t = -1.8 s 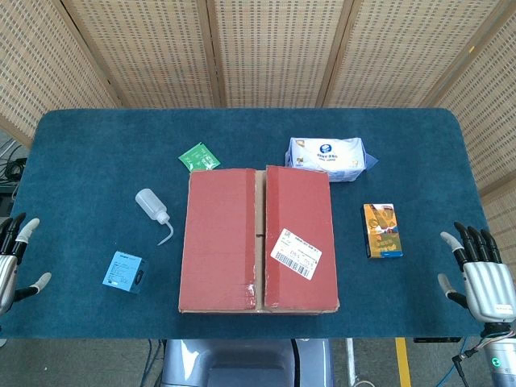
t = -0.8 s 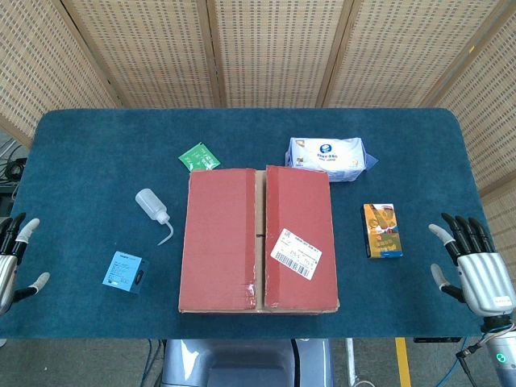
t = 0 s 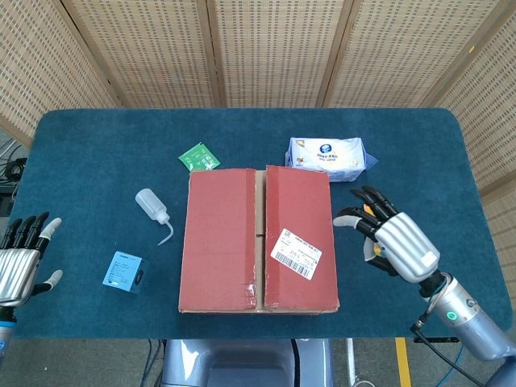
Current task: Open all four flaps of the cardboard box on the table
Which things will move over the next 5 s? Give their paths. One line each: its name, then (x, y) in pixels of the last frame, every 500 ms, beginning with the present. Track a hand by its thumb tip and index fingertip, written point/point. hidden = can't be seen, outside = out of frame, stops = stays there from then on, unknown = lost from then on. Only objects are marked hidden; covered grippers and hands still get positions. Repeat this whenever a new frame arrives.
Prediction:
red cardboard box: (259, 240) (259, 240) (259, 240) (259, 240) (259, 240) (259, 240) (260, 240) (260, 239) (265, 239) (281, 237) (276, 240)
left robot hand: (60, 272)/(60, 219) (64, 270)/(64, 218) (66, 268)/(66, 217) (66, 268)/(65, 217) (64, 268)/(64, 217) (64, 269)/(64, 218) (64, 269)/(64, 217) (64, 268)/(63, 216) (64, 268)/(62, 216) (64, 267)/(62, 215) (67, 264)/(68, 212)
right robot hand: (368, 246)/(335, 223) (326, 248)/(292, 231) (297, 252)/(266, 239) (286, 254)/(257, 241) (281, 254)/(255, 240) (285, 252)/(263, 242) (298, 248)/(275, 238) (319, 240)/(297, 229) (346, 231)/(325, 219) (376, 223)/(356, 210) (394, 222)/(374, 209)

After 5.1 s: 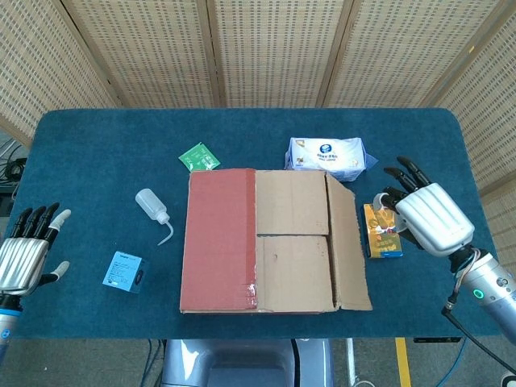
red cardboard box: (273, 241) (273, 241) (273, 241) (273, 241) (273, 241) (273, 241) (273, 241) (273, 240) (273, 239) (273, 239) (258, 237)
left robot hand: (68, 263)/(69, 211) (94, 246)/(111, 203) (134, 239)/(169, 207) (183, 239)/(221, 221) (225, 242)/(256, 234) (248, 246)/(272, 242) (247, 245)/(265, 240) (240, 240)/(257, 236) (225, 231)/(241, 229) (195, 219)/(213, 216) (150, 211)/(171, 207)
right robot hand: (397, 222)/(377, 210) (402, 225)/(382, 193) (409, 233)/(391, 194) (415, 240)/(400, 201) (420, 242)/(407, 202) (422, 242)/(410, 202) (422, 242)/(410, 201) (420, 241)/(408, 201) (416, 241)/(403, 201) (412, 240)/(399, 201) (407, 242)/(393, 202)

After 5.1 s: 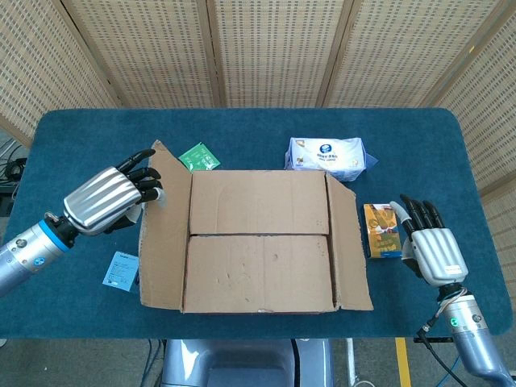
red cardboard box: (255, 237) (242, 240) (252, 242) stops
left robot hand: (140, 210)/(162, 205) (107, 213)/(129, 205) (79, 226)/(95, 204) (54, 247)/(64, 216) (47, 257)/(55, 226) (73, 258)/(79, 219) (133, 239)/(145, 199) (185, 234)/(194, 182) (212, 237)/(222, 180) (214, 239)/(228, 185) (213, 236)/(227, 181)
right robot hand: (406, 242)/(392, 202) (405, 242)/(391, 203) (411, 242)/(398, 203) (420, 247)/(408, 207) (429, 256)/(417, 215) (431, 259)/(421, 219) (431, 261)/(421, 220) (432, 263)/(421, 222) (434, 264)/(424, 223) (439, 264)/(429, 223) (442, 264)/(433, 223)

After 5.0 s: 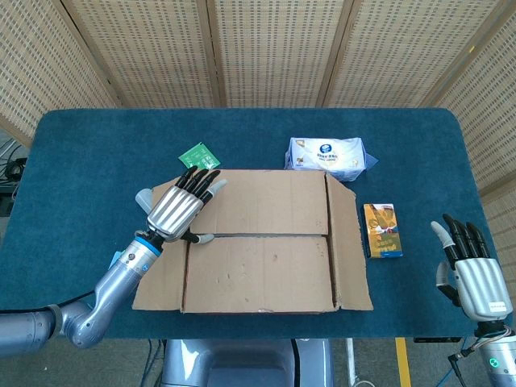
red cardboard box: (253, 242) (253, 241) (253, 241) (253, 237) (253, 225) (253, 218) (253, 228) stops
left robot hand: (213, 236)/(227, 181) (213, 231)/(225, 170) (212, 202)/(220, 137) (211, 171)/(217, 103) (196, 152)/(204, 89) (192, 151)/(201, 93) (197, 174)/(205, 127) (202, 210)/(207, 184) (211, 235)/(208, 214) (216, 250)/(209, 229) (217, 255)/(210, 234)
right robot hand: (442, 264)/(433, 223) (443, 263)/(433, 223) (444, 262)/(434, 222) (446, 263)/(438, 222) (451, 263)/(443, 222) (453, 264)/(445, 224) (450, 265)/(442, 225) (448, 267)/(440, 227) (450, 270)/(442, 229) (453, 270)/(445, 229) (455, 270)/(448, 229)

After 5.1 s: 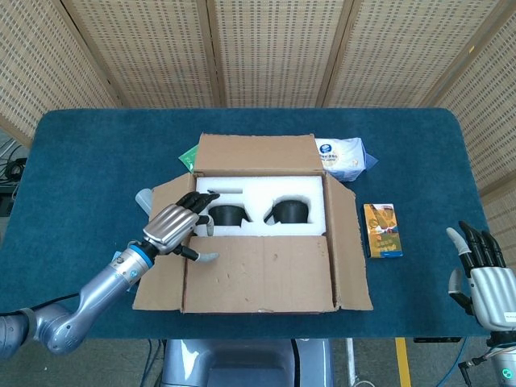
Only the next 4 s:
red cardboard box: (253, 228) (253, 228) (253, 228) (253, 228) (253, 228) (253, 232) (254, 249) (254, 258) (254, 255)
left robot hand: (218, 256)/(210, 235) (223, 259)/(215, 237) (223, 267)/(217, 243) (222, 280)/(219, 255) (216, 307)/(215, 283) (210, 334)/(212, 309) (203, 352)/(209, 324) (192, 345)/(214, 304) (153, 304)/(173, 247)

